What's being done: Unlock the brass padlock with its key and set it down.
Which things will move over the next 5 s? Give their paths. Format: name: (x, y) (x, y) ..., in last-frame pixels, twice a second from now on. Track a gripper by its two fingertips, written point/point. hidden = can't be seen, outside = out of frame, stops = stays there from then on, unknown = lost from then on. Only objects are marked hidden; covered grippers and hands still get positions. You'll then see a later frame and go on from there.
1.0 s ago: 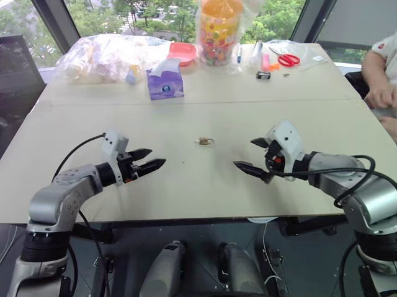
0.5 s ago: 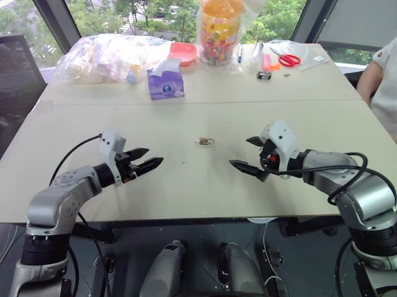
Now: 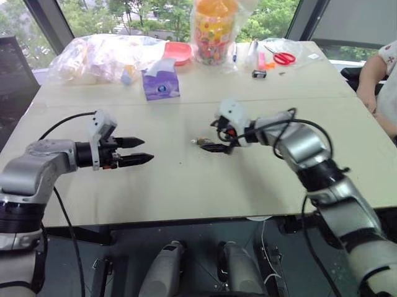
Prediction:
brass padlock: (203, 142) (199, 140) (198, 141) (194, 113) (194, 100) (194, 101) (194, 103) (195, 111) (195, 111) (195, 108) (195, 107)
small silver key: (194, 141) (190, 140) (190, 141) (185, 112) (184, 99) (183, 100) (183, 103) (185, 112) hidden hidden hidden
left gripper: (154, 157)/(145, 142) (159, 158)/(148, 145) (162, 158)/(150, 145) (170, 131)/(162, 123) (176, 108)/(172, 105) (181, 103)/(177, 100) (184, 104)/(182, 101) (186, 112)/(186, 111) (186, 118)/(185, 115) (190, 113)/(187, 110) (192, 111)/(189, 107)
right gripper: (200, 147)/(210, 124) (194, 149)/(201, 131) (193, 145)/(196, 137) (189, 116)/(191, 108) (189, 105)/(191, 94) (188, 106)/(189, 95) (188, 108)/(189, 97) (189, 116)/(190, 106) (189, 117)/(189, 106) (188, 115)/(188, 103) (187, 115)/(187, 100)

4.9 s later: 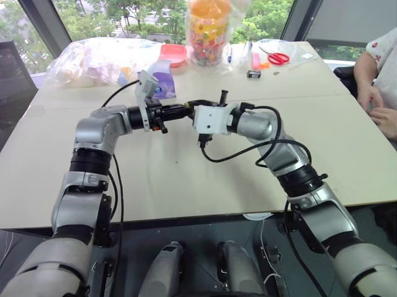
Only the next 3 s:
brass padlock: (195, 106) (194, 108) (186, 101) (190, 101) (202, 119) (215, 137) (221, 144)
left gripper: (192, 111)/(189, 107) (192, 111)/(189, 108) (185, 103)/(183, 100) (189, 105)/(186, 101) (202, 120)/(200, 118) (215, 136)/(214, 134) (222, 142)/(220, 141)
right gripper: (188, 113)/(188, 102) (183, 121)/(185, 93) (200, 99)/(224, 70) (195, 98)/(220, 71) (209, 124)/(231, 99) (223, 150)/(242, 128) (226, 161)/(245, 140)

